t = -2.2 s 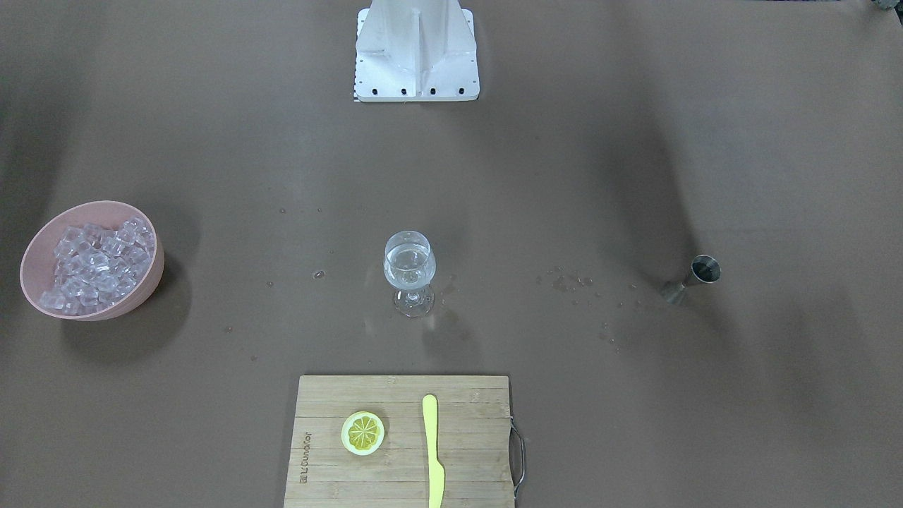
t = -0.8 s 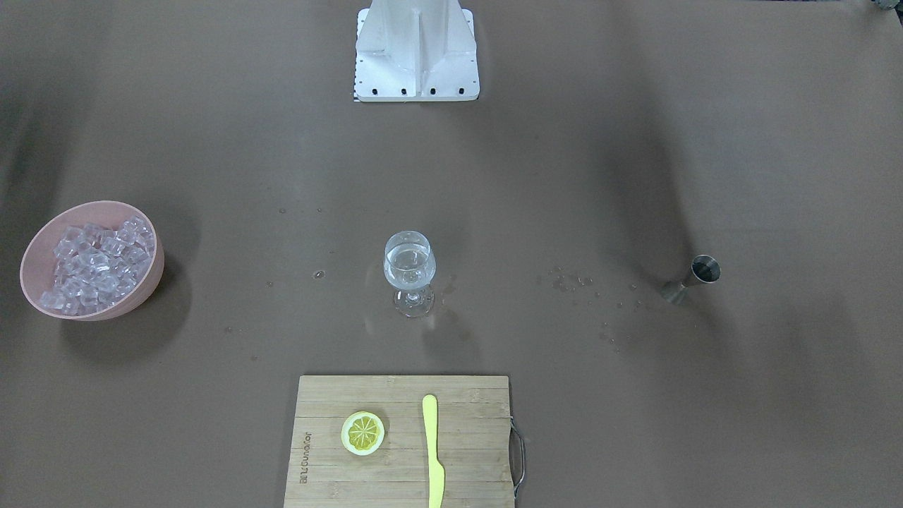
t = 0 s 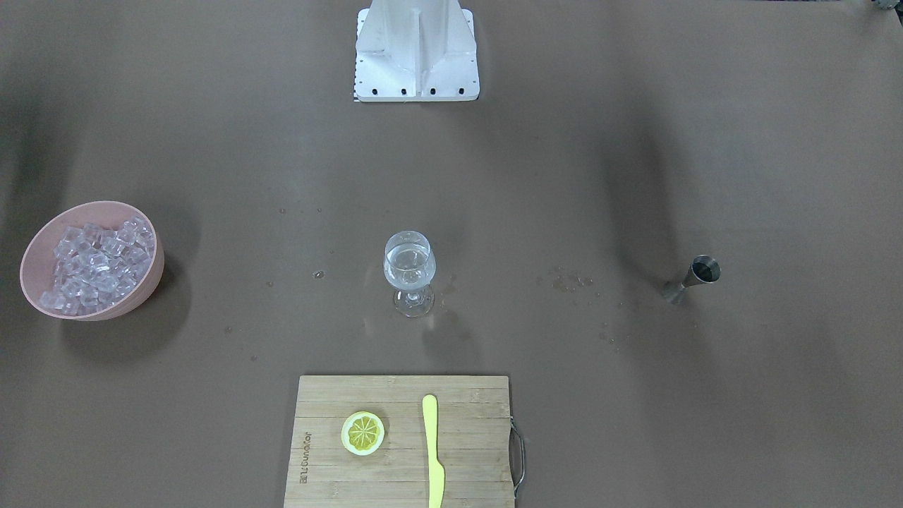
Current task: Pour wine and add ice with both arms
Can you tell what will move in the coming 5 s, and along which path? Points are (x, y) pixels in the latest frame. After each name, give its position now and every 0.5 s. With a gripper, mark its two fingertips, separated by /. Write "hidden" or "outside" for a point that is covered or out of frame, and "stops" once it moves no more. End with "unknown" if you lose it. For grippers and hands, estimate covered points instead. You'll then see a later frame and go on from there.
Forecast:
robot's left gripper: outside outside outside (898, 166)/(853, 175) (765, 177)/(721, 193) (694, 209)/(651, 228) (693, 233)/(652, 255) (713, 247)/(672, 271) (701, 267)/(662, 292) (710, 269)/(671, 294) (714, 272)/(678, 296)

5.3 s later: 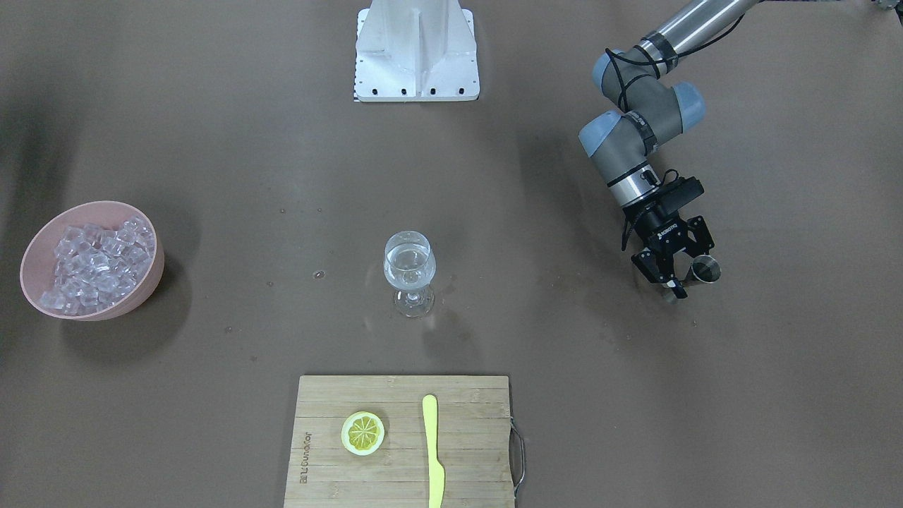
steel jigger: (693, 278) (694, 269) (682, 254) (615, 232) (540, 210) (488, 192) (449, 176) (431, 171) (429, 175) stops
robot's left gripper: (710, 281)/(690, 295) (704, 285)/(695, 291) (689, 270)/(678, 276) (642, 252)/(626, 255) (544, 237)/(528, 236) (491, 218)/(476, 214) (457, 202)/(443, 197) (441, 191)/(428, 186) (435, 184)/(422, 179) (445, 199)/(432, 194) (446, 210)/(433, 205)

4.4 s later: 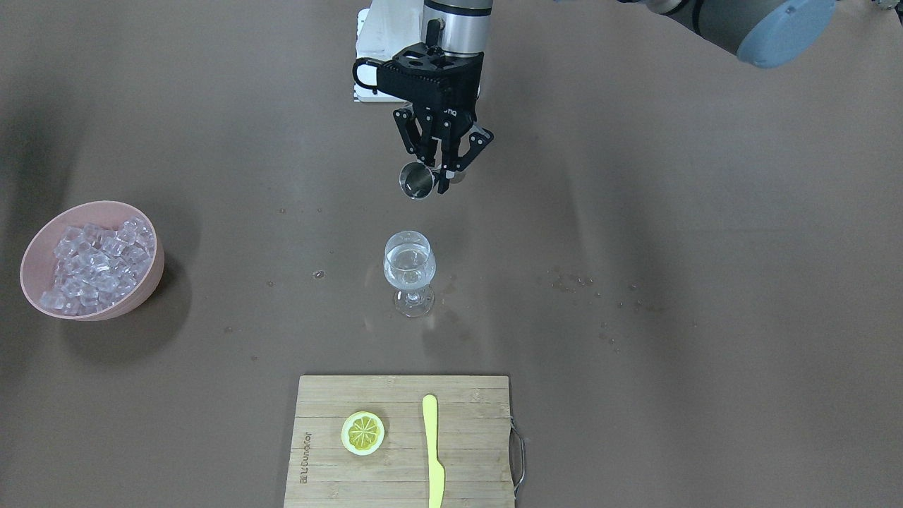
steel jigger: (427, 178) (433, 179) (439, 181) (444, 182) (447, 185) (450, 188) (455, 189) (468, 185) (499, 188) (571, 214) (669, 273)
robot's left gripper: (443, 192)/(430, 187) (445, 211)/(432, 206) (451, 204)/(438, 199) (461, 193)/(449, 189) (460, 200)/(448, 195) (468, 202)/(458, 197) (469, 202)/(460, 196) (468, 198)/(459, 192) (528, 198)/(514, 193) (625, 244)/(607, 240) (667, 290)/(650, 287)

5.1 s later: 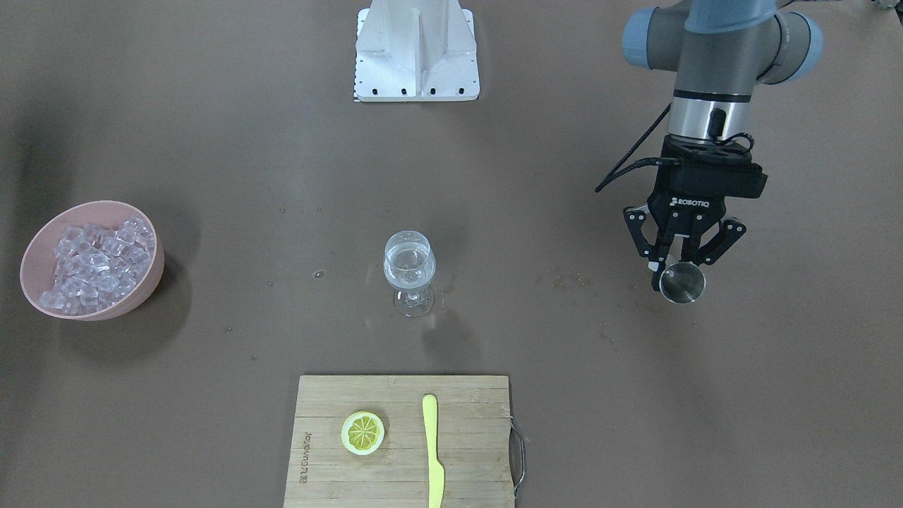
steel jigger: (679, 279) (721, 268) (756, 257) (725, 247) (699, 239) (692, 243) (685, 246) stops
robot's left gripper: (674, 291)/(656, 289) (766, 287)/(751, 287) (754, 274)/(742, 275) (719, 258)/(708, 259) (698, 257)/(686, 258) (689, 262)/(677, 264) (697, 260)/(670, 264) (706, 252)/(659, 257) (703, 226)/(656, 228) (683, 195)/(637, 193) (668, 168)/(622, 160)

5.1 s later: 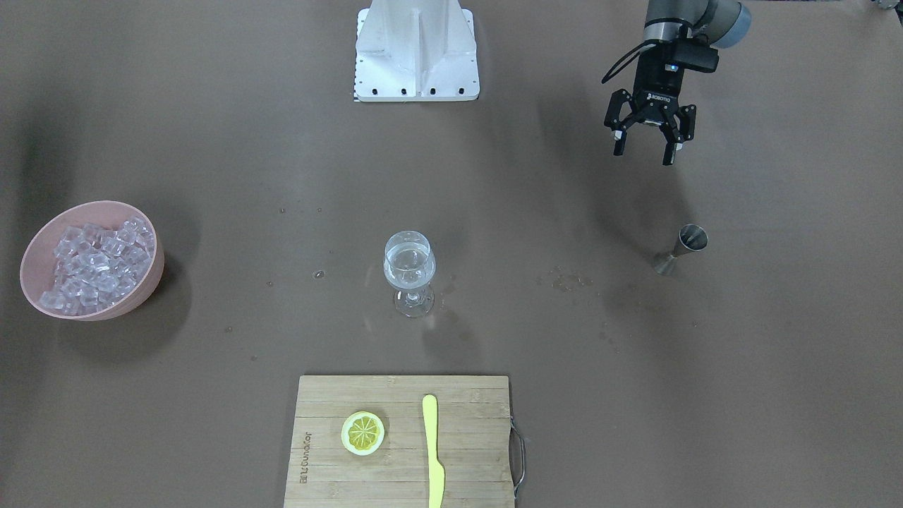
clear ice cube: (102, 262) (102, 262) (102, 262) (102, 262) (102, 262) (102, 262) (102, 262) (102, 262) (96, 263) (140, 259) (199, 253)
robot's left gripper: (665, 164)/(619, 156) (638, 140)/(592, 123) (634, 168)/(583, 154) (679, 212)/(616, 210) (772, 237)/(699, 239) (802, 249)/(728, 250) (815, 250)/(740, 251) (817, 250)/(741, 251) (818, 250)/(742, 251) (847, 256)/(770, 257) outside/(868, 254)
robot's right gripper: outside outside (16, 241)/outside (107, 252)/(42, 261) (140, 264)/(79, 276) (137, 268)/(78, 280) (138, 262)/(88, 273) (131, 260)/(97, 267) (119, 264)/(105, 267) (141, 261)/(126, 265) (218, 254)/(203, 259)

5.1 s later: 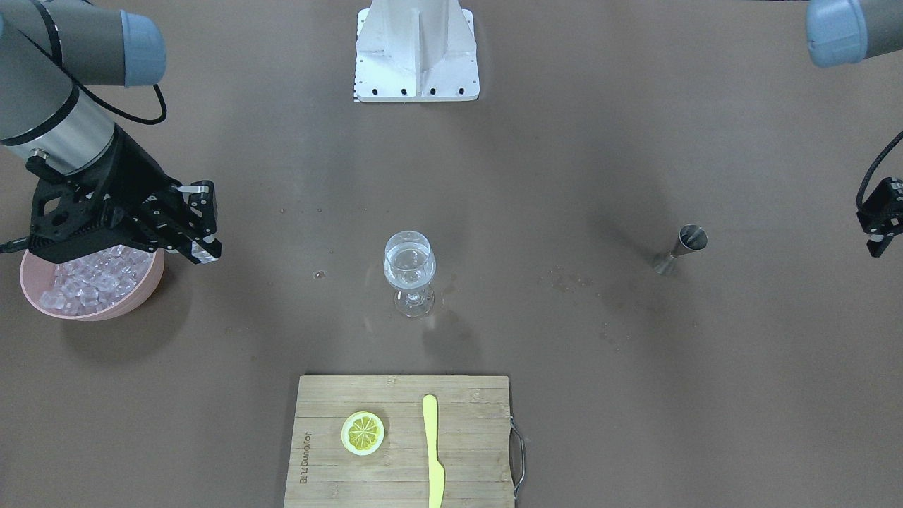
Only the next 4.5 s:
clear ice cube: (205, 253) (317, 246) (400, 245) (403, 245) (406, 244) (408, 255) stops
robot's left gripper: outside/(876, 249) outside outside outside outside outside outside outside outside outside
robot's right gripper: (226, 253)/(211, 258) (327, 249)/(312, 254) (426, 252)/(412, 257) (440, 248)/(426, 252) (422, 248)/(408, 253) (421, 249)/(396, 256) (425, 235)/(369, 252) (300, 236)/(238, 251) (88, 269)/(16, 279) outside

